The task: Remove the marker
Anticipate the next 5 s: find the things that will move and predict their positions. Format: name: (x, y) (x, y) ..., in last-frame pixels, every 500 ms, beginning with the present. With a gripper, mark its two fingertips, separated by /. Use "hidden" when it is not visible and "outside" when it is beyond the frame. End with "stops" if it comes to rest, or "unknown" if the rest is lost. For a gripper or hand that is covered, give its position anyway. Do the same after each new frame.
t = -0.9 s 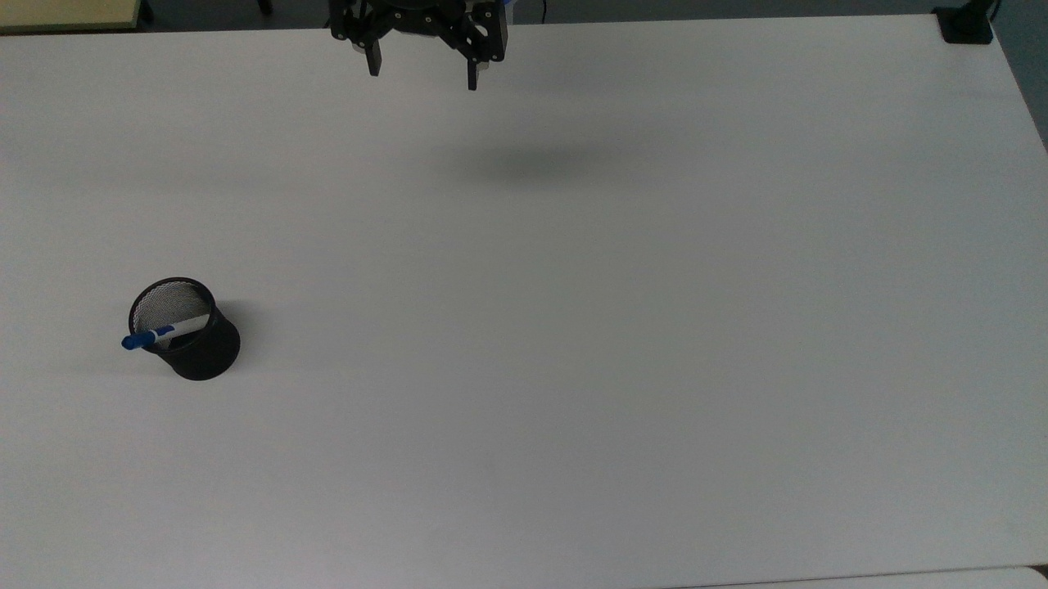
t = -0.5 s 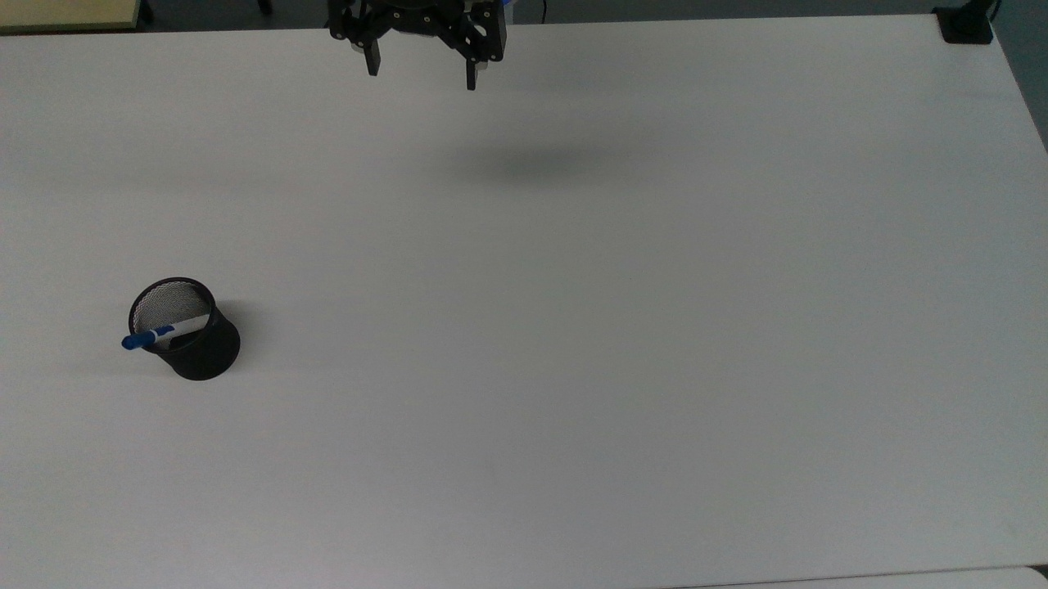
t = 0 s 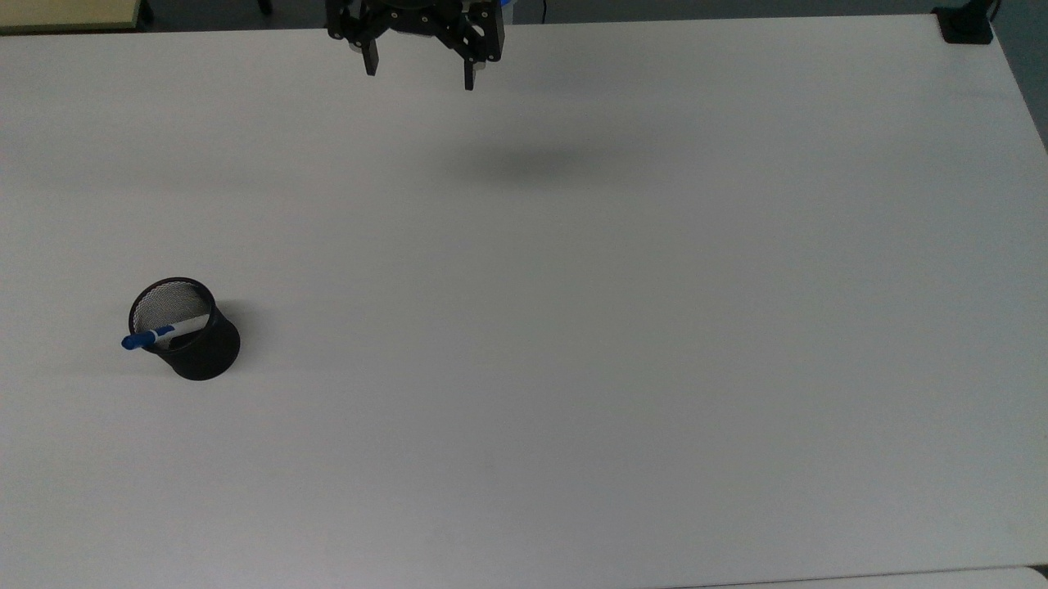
white marker with blue cap: (174, 329) (174, 329) (174, 329) (174, 329) (174, 329) (174, 329) (172, 332) (119, 321) (202, 277) (391, 247) (486, 260)
gripper: (376, 69)/(465, 82) (302, 82)/(392, 102) (159, 172)/(240, 204) (92, 264)/(167, 299) (94, 313)/(160, 344) (122, 348)/(153, 361) (125, 354)/(140, 361) (70, 341)/(87, 348) (143, 299)/(161, 306) (376, 276)/(394, 278) (474, 293)/(489, 293)

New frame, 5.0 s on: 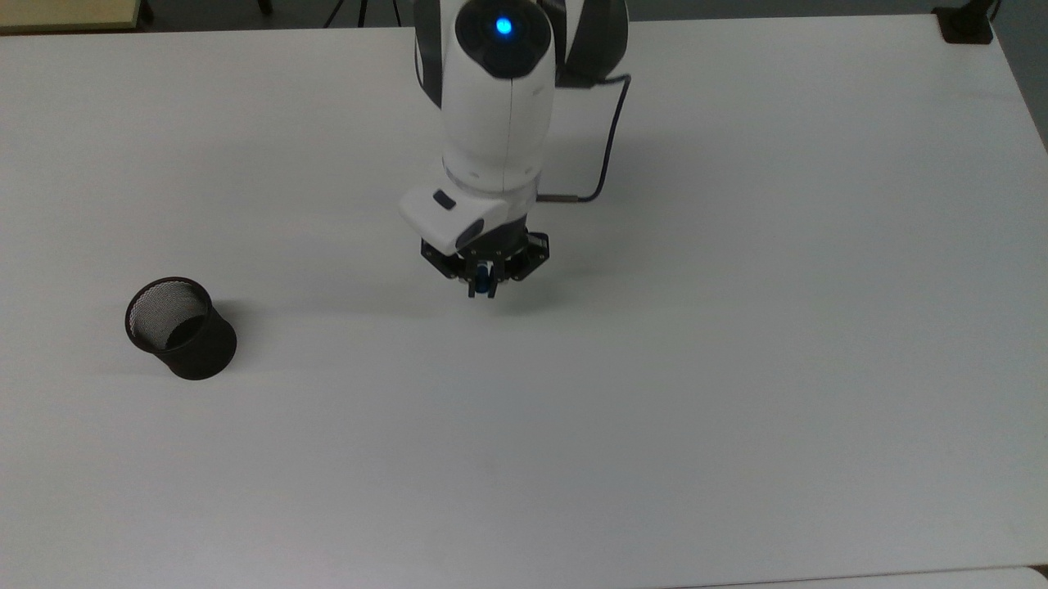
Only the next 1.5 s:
white marker with blue cap: (486, 259) (486, 299) (537, 306) (584, 309)
gripper: (473, 290)/(488, 291) (469, 318)/(490, 319) (425, 271)/(505, 277) (386, 128)/(476, 142)

